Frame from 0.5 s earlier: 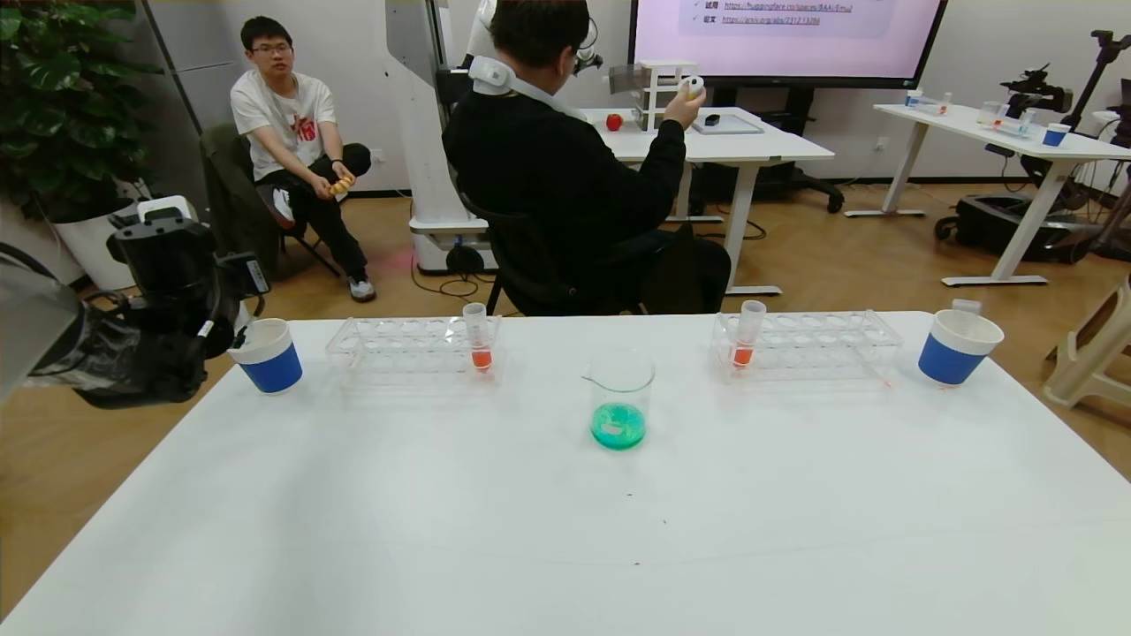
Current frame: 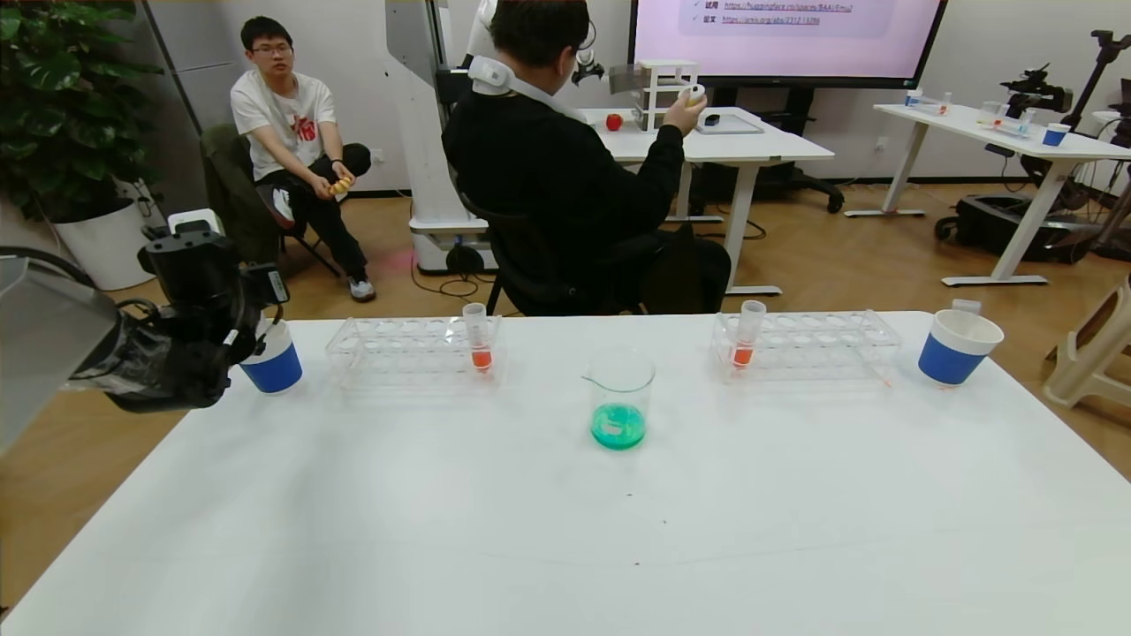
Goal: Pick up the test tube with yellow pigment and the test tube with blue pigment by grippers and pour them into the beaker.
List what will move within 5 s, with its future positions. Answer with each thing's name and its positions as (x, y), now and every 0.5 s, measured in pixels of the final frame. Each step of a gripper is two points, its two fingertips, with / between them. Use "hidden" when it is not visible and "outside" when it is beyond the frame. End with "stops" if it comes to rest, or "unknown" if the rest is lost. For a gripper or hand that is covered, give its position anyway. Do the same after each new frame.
left gripper: (244, 311)/(267, 307) (240, 309)/(279, 305) (236, 307)/(292, 302) (236, 291)/(298, 287) (246, 248)/(291, 245) (253, 219)/(286, 217) outside outside outside outside outside

